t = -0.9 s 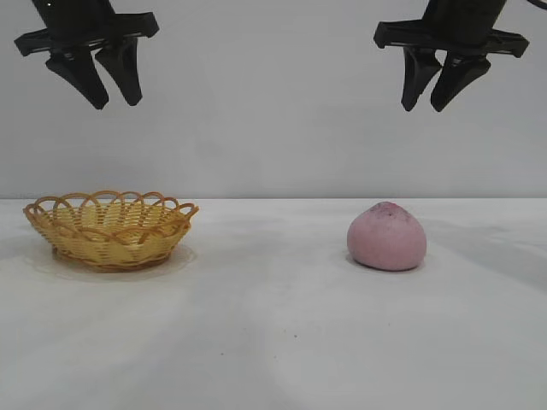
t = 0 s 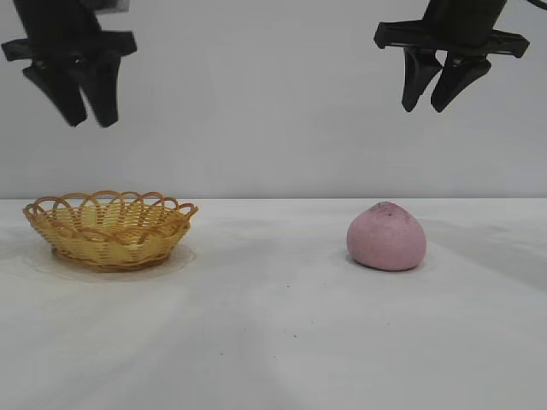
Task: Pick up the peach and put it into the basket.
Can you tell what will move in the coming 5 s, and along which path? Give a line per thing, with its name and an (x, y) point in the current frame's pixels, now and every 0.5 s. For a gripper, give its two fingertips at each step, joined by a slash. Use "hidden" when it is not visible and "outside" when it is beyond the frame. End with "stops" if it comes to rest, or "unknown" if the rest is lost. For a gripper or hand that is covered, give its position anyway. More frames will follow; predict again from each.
yellow wicker basket: (111, 231) (111, 231) (124, 229) (154, 233) (184, 238) (209, 242) stops
left gripper: (76, 124)/(109, 125) (59, 179)/(87, 184) (67, 214)/(81, 217) (72, 224)/(101, 217) (78, 234)/(121, 218) (83, 242)/(137, 218) outside outside outside outside outside
right gripper: (408, 110)/(438, 111) (409, 113)/(438, 114) (408, 114)/(438, 114) (407, 115)/(437, 115) (407, 115)/(437, 116) (407, 116)/(437, 117) (407, 117)/(437, 118) (405, 118)/(435, 119) (401, 119)/(431, 121) (396, 136)/(426, 141) (393, 195)/(417, 199)

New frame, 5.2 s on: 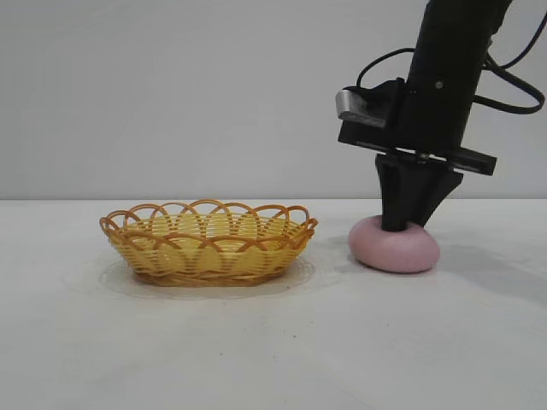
pink peach: (394, 243) (313, 149) (227, 218) (223, 223) (219, 228) stops
right gripper: (392, 229)/(413, 230) (316, 129)/(332, 127) (228, 201)/(243, 199) (357, 139)/(379, 141) (486, 78)/(514, 82) outside outside outside outside outside outside

